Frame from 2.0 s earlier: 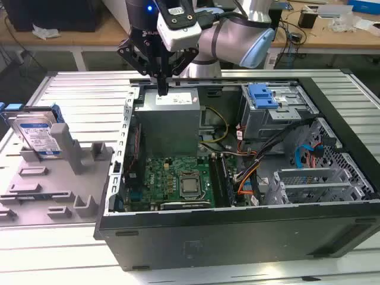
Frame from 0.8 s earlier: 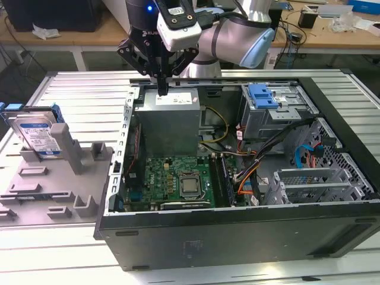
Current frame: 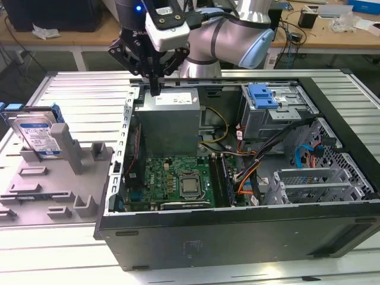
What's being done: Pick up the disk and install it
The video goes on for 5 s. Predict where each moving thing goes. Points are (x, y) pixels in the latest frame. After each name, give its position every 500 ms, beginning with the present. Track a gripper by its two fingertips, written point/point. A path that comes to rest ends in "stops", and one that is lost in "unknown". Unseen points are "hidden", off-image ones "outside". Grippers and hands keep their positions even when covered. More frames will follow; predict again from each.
gripper: (157, 94)/(156, 94) (148, 95)/(147, 95) (138, 95)/(138, 95) (132, 95)/(131, 95) (124, 95)/(124, 95) (117, 96)/(117, 96) (109, 96)/(109, 96) (102, 96)/(102, 96) (95, 95)/(95, 94) (89, 93)/(89, 93) (83, 94)/(83, 94)

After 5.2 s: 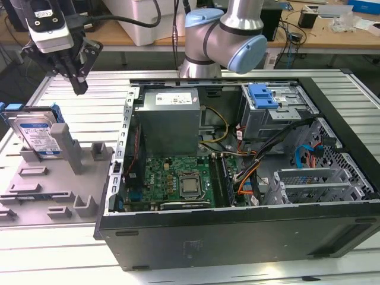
gripper: (82, 94)/(82, 94) (82, 94)/(82, 94) (79, 94)/(79, 94) (72, 94)/(72, 94) (64, 94)/(64, 94) (56, 94)/(55, 94) (47, 93)/(47, 93) (40, 93)/(40, 93) (31, 93)/(31, 93) (24, 92)/(24, 92) (18, 92)/(18, 92)

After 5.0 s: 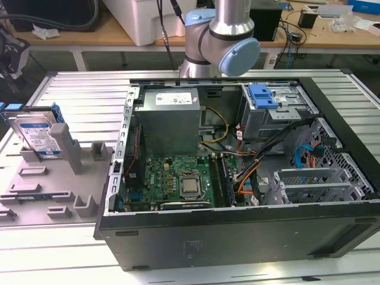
gripper: (18, 92)/(18, 92) (16, 91)/(16, 91) (16, 91)/(16, 91) (16, 91)/(16, 91) (16, 91)/(16, 91) (16, 91)/(16, 91) (16, 91)/(16, 91) (16, 91)/(16, 91) (18, 91)/(14, 91) (23, 92)/(8, 90) (25, 91)/(6, 90)

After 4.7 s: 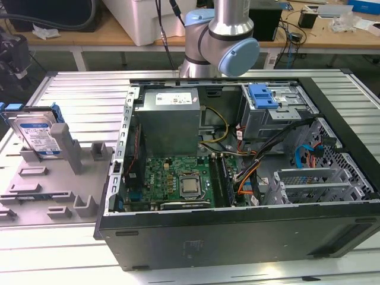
gripper: (25, 91)/(6, 90) (24, 92)/(5, 90) (19, 92)/outside (18, 92)/outside (18, 92)/outside (17, 93)/outside (17, 93)/outside stops

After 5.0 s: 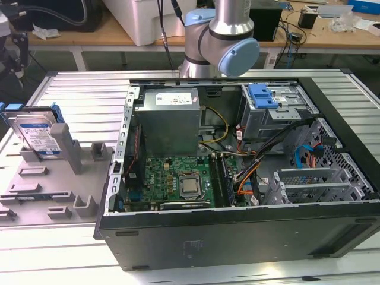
gripper: (20, 92)/outside (20, 92)/outside (20, 91)/outside (20, 91)/outside (20, 91)/outside (20, 90)/outside (19, 90)/(0, 100) (19, 90)/(2, 101) (18, 90)/(4, 101) stops

